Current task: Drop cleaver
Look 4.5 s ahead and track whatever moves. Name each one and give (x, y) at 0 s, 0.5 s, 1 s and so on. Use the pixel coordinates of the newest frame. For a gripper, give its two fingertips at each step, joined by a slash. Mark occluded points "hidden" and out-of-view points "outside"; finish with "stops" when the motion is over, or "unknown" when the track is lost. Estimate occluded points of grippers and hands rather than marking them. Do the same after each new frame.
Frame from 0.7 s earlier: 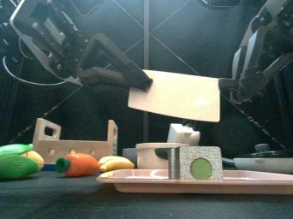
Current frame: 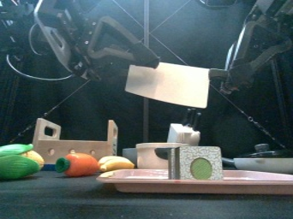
cleaver with black handle: (171, 85) (190, 94) (208, 103) (225, 115) (239, 142) (237, 149) (239, 153) (246, 167) (247, 173) (247, 173)
left gripper: (157, 63)/(149, 68) (141, 64)/(135, 71) (124, 66)/(121, 74) (110, 67)/(109, 77) (108, 68)/(107, 77) (105, 70)/(106, 80) (105, 70)/(106, 80) (105, 72)/(105, 81) stops
right gripper: (233, 78)/(228, 75) (243, 85)/(239, 81) (253, 92)/(250, 87) (263, 103)/(261, 98) (275, 129)/(272, 126) (274, 137)/(271, 132) (276, 141)/(273, 137) (281, 149)/(271, 139) (282, 150)/(271, 139) (282, 152)/(272, 141)

